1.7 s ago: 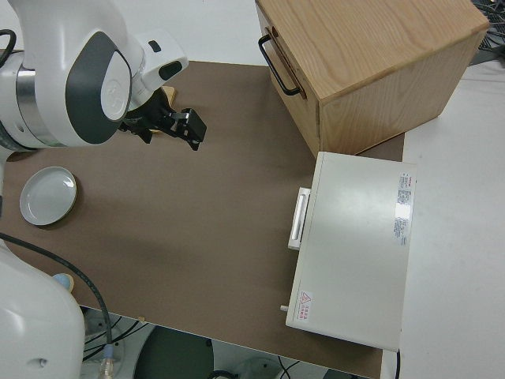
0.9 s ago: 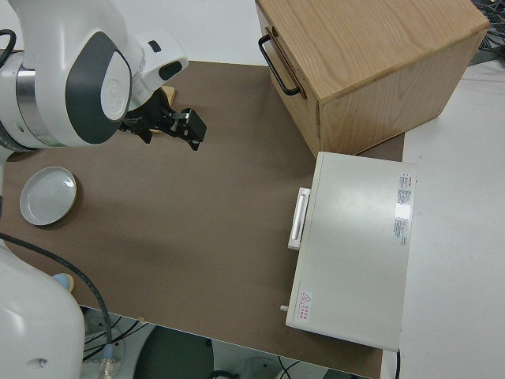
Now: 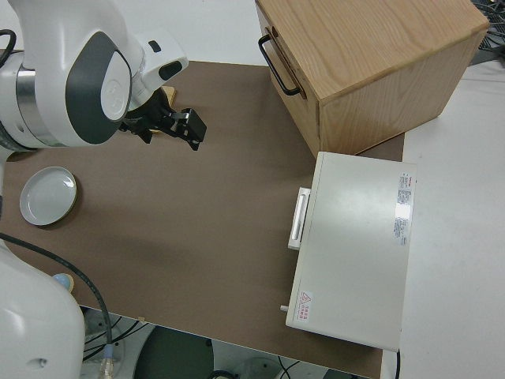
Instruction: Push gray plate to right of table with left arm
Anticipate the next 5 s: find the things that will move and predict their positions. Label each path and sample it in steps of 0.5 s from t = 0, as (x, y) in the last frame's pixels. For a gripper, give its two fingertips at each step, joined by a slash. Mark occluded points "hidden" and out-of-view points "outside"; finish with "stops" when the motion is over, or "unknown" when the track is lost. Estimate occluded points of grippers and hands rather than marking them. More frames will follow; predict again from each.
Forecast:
left gripper: outside outside outside outside (9, 176)/(0, 180) (14, 183)/(2, 186) (22, 192)/(6, 194) (29, 201)/(9, 203) (28, 204)/(15, 205) (25, 204)/(22, 206) (29, 205)/(26, 207)

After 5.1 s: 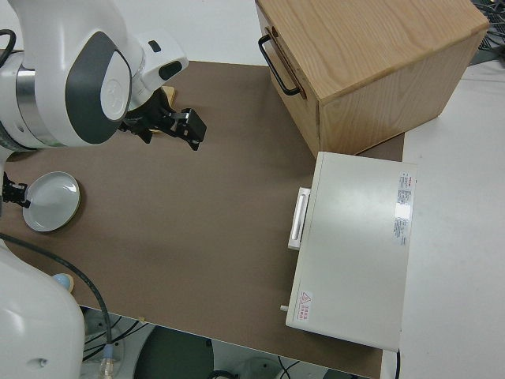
gray plate: (51, 201) (66, 205) (81, 210) (98, 217) (113, 221) (128, 223) (138, 224) (147, 224) (154, 224) stops
left gripper: (29, 205)/(27, 208) (43, 210)/(41, 213) (58, 217)/(55, 219) (74, 225)/(71, 227) (88, 230)/(86, 232) (102, 232)/(100, 235) (112, 233)/(110, 236) (121, 233)/(119, 236) (129, 233)/(125, 236) (136, 230)/(124, 237) (131, 218)/(111, 229)

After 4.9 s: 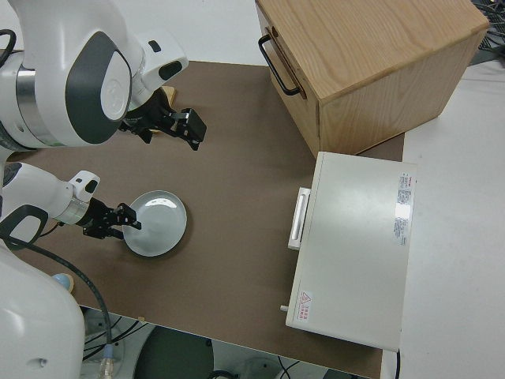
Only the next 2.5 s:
left gripper: (140, 227)/(123, 238) (105, 194)/(79, 206) outside outside outside outside

